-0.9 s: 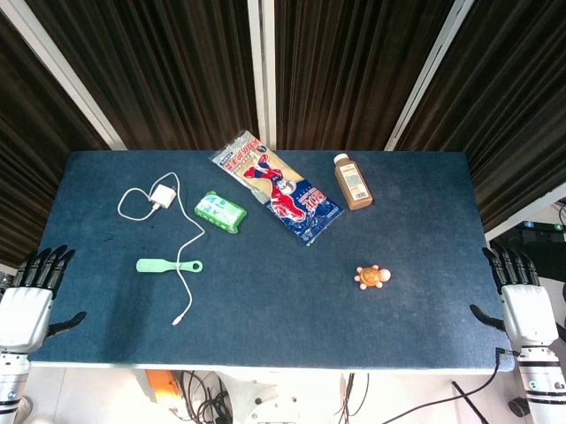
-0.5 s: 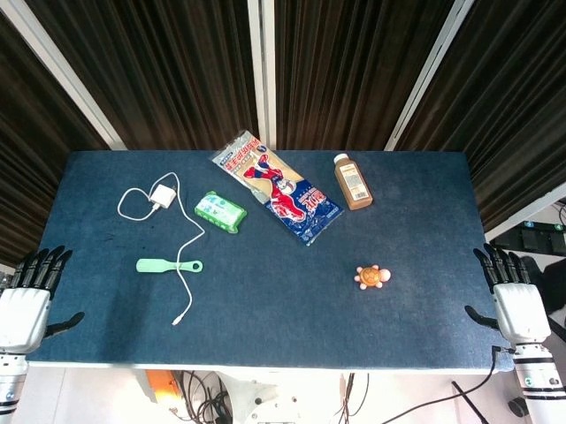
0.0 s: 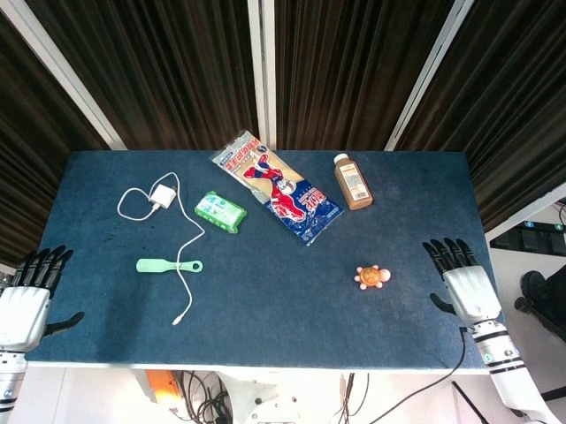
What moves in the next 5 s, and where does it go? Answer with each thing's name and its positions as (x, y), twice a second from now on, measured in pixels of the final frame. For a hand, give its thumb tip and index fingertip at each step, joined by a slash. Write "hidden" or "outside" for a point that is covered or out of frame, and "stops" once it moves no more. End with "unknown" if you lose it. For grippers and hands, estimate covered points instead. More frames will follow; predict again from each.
right robot hand: (431, 294)/(424, 244) (393, 289)/(378, 247) (379, 285)/(367, 260) (375, 285)/(365, 267) (374, 285)/(364, 266) (378, 290)/(362, 251) (376, 289)/(367, 269) (374, 285)/(368, 270) (379, 284)/(369, 264) (379, 285)/(369, 265) (376, 285)/(369, 269)

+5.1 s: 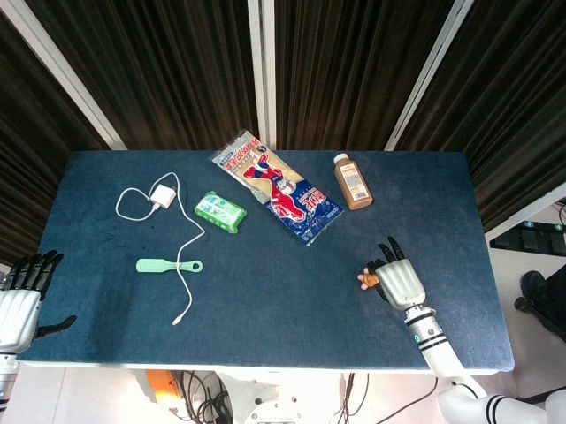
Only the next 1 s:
right robot hand: (375, 284)/(370, 269) (377, 283)/(370, 264) (396, 286)/(388, 247)

